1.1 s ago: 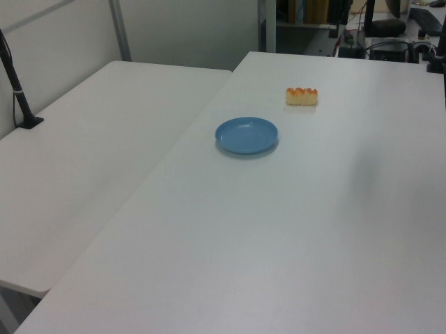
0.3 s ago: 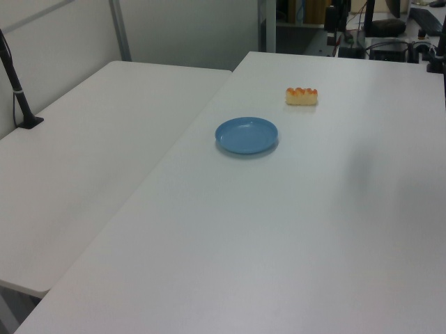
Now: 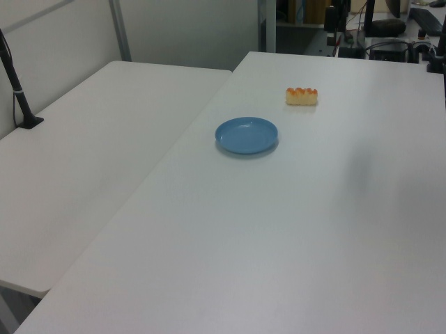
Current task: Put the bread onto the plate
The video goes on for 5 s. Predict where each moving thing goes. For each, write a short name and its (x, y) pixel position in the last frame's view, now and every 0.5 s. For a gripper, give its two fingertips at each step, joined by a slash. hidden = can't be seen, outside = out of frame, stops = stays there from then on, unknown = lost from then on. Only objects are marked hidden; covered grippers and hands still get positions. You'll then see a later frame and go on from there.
yellow bread with orange top: (302, 97) (302, 97) (302, 97) (302, 97) (302, 97) (302, 97) (298, 89) (274, 89) (252, 115) (247, 132) (247, 132)
gripper: (341, 32)/(331, 45) (340, 33)/(331, 46) (348, 23)/(341, 35) (339, 40)/(336, 54) (318, 75)/(312, 88) (306, 90)/(298, 103) (300, 86)/(296, 92) (278, 86)/(272, 90) (255, 113)/(248, 119) (255, 122)/(243, 131) (271, 93)/(254, 104)

